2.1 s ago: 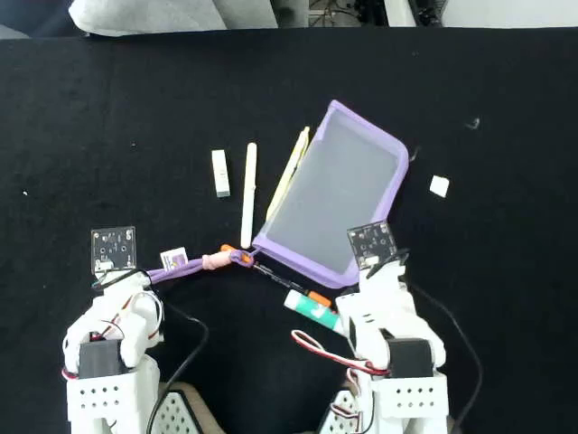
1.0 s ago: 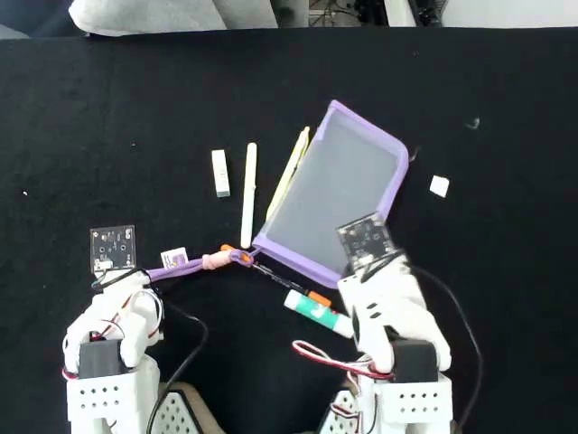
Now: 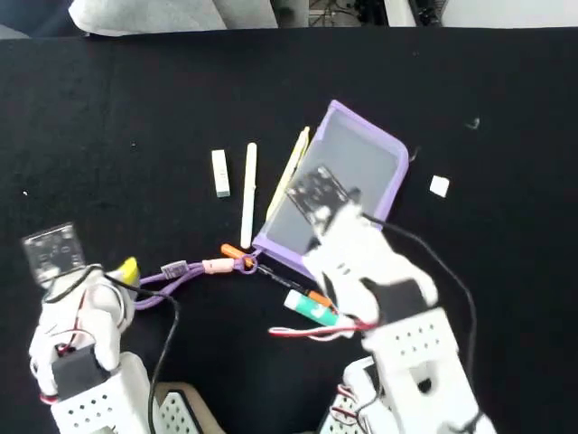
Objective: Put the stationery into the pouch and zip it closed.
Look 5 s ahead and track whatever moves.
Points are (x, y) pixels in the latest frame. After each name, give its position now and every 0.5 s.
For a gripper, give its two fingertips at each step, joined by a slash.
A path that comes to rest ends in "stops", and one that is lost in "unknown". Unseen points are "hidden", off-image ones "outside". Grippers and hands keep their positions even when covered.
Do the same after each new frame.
purple mesh zipper pouch: (331, 194) (331, 194) (331, 194) (331, 194) (331, 194) (331, 194) (331, 194) (331, 194) (330, 184) (331, 177) (333, 178)
left gripper: (77, 268)/(132, 258) (2, 309)/(36, 282) (1, 327)/(23, 301) (1, 345)/(10, 321) (0, 360)/(0, 336) (0, 360)/(0, 336) (0, 360)/(0, 336) (0, 360)/(0, 336) (0, 348)/(15, 324) (46, 266)/(92, 255) (122, 209)/(177, 210)
right gripper: (310, 238)/(355, 192) (231, 233)/(260, 191) (210, 255)/(229, 212) (189, 277)/(198, 234) (173, 292)/(175, 253) (179, 279)/(183, 258) (180, 272)/(183, 262) (185, 263)/(189, 256) (235, 184)/(240, 177) (264, 183)/(270, 177) (278, 184)/(285, 178)

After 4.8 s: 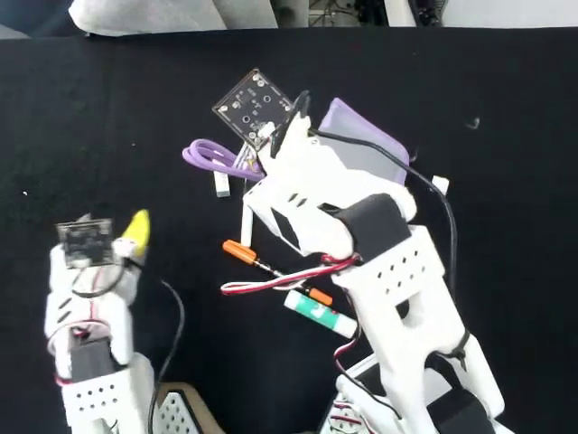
purple mesh zipper pouch: (332, 176) (334, 182) (333, 183) (333, 184) (333, 184) (333, 184) (333, 184) (333, 184) (334, 179) (346, 167) (350, 183)
left gripper: (89, 214)/(144, 210) (171, 202)/(227, 211) (209, 199)/(264, 219) (232, 215)/(284, 244) (237, 206)/(284, 240) (237, 199)/(282, 235) (243, 215)/(289, 247) (247, 214)/(292, 244) (249, 201)/(290, 232) (250, 202)/(265, 210) (252, 203)/(261, 205)
right gripper: (270, 180)/(276, 174) (291, 190)/(298, 184) (294, 195)/(301, 189) (294, 196)/(301, 190) (294, 196)/(301, 190) (294, 196)/(301, 190) (295, 200)/(303, 193) (295, 200)/(303, 193) (295, 200)/(303, 193) (296, 202)/(303, 196) (320, 197)/(327, 191)

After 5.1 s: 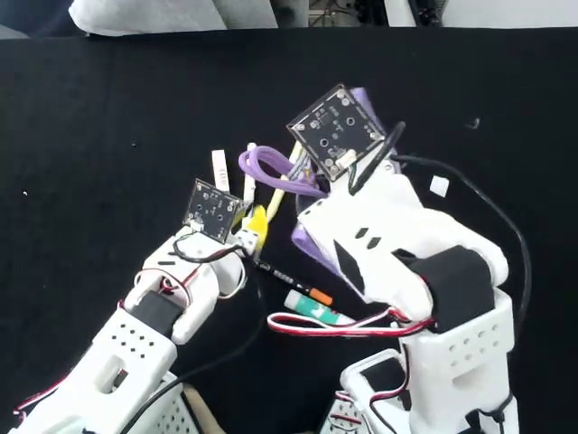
left gripper: (252, 203)/(262, 205) (266, 226)/(300, 256) (272, 231)/(305, 262) (277, 218)/(311, 248) (282, 218)/(316, 249) (286, 210)/(318, 241) (288, 203)/(314, 232) (289, 201)/(307, 222) (288, 200)/(300, 213) (288, 200)/(293, 204) (306, 216)/(329, 237)
right gripper: (326, 195)/(333, 190) (326, 195)/(333, 190) (326, 195)/(333, 190) (327, 195)/(334, 190) (327, 195)/(334, 190) (327, 195)/(334, 190) (327, 195)/(334, 190) (340, 196)/(347, 191) (355, 198)/(363, 192) (371, 199)/(379, 193) (372, 199)/(380, 193)

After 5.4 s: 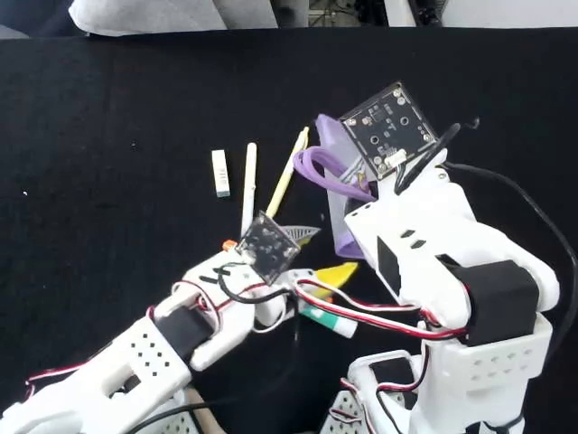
purple mesh zipper pouch: (359, 187) (359, 185) (358, 182) (358, 174) (358, 171) (358, 176) (360, 173) (361, 165) (363, 163) (368, 163) (368, 162)
left gripper: (321, 230)/(358, 263) (324, 218)/(360, 251) (325, 207)/(360, 239) (316, 201)/(349, 227) (312, 201)/(338, 218) (321, 207)/(346, 227) (325, 205)/(350, 224) (329, 201)/(345, 211) (329, 201)/(336, 205) (318, 185)/(324, 190) (303, 174)/(309, 179)
right gripper: (372, 199)/(380, 193) (372, 199)/(380, 193) (372, 199)/(380, 193) (372, 199)/(380, 193) (372, 199)/(380, 193) (372, 199)/(380, 193) (372, 199)/(380, 193) (372, 199)/(380, 193) (365, 201)/(373, 195) (393, 198)/(401, 193) (427, 201)/(436, 197)

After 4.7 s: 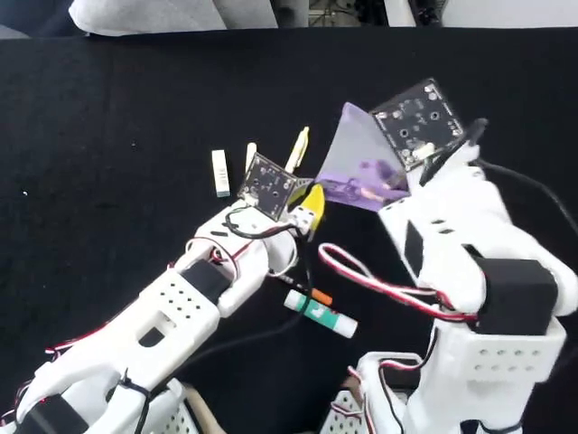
purple mesh zipper pouch: (370, 163) (367, 162) (366, 162) (361, 161) (356, 160) (354, 160) (352, 161) (350, 161) stops
left gripper: (313, 179)/(320, 184) (295, 171)/(302, 175) (294, 170)/(300, 175) (286, 165)/(292, 170) (278, 161)/(285, 166) (277, 160)/(283, 164) (275, 160)/(281, 163) (272, 159)/(278, 163) stops
right gripper: (404, 197)/(412, 193) (443, 203)/(452, 201) (470, 216)/(479, 214) (508, 231)/(517, 230) (537, 241)/(546, 242) (563, 252)/(569, 254) (533, 240)/(539, 240) (466, 212)/(475, 210) (420, 207)/(451, 187) (390, 222)/(462, 170) (391, 227)/(456, 180)

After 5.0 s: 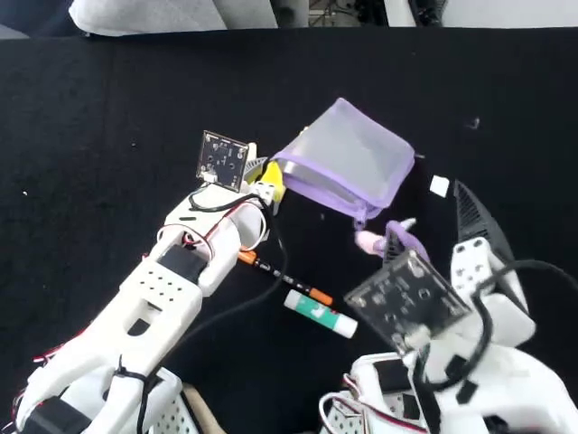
purple mesh zipper pouch: (347, 161) (346, 160) (328, 158) (311, 151) (304, 153) (291, 175) (288, 179) (288, 179) (288, 179) (289, 178) (289, 174)
left gripper: (268, 157)/(275, 161) (268, 157)/(275, 161) (255, 156)/(262, 159) (246, 135)/(253, 138) (240, 132)/(247, 135) (214, 125)/(224, 127) (154, 137)/(188, 138) (153, 173)/(177, 187) (118, 188)/(148, 188) (114, 190)/(144, 189) (114, 190)/(144, 189)
right gripper: (391, 227)/(456, 180) (372, 229)/(435, 175) (355, 231)/(418, 182) (338, 216)/(399, 166) (326, 196)/(384, 139) (318, 198)/(374, 143) (316, 213)/(366, 167) (305, 236)/(350, 193) (275, 252)/(312, 204) (266, 251)/(302, 206) (269, 248)/(288, 224)

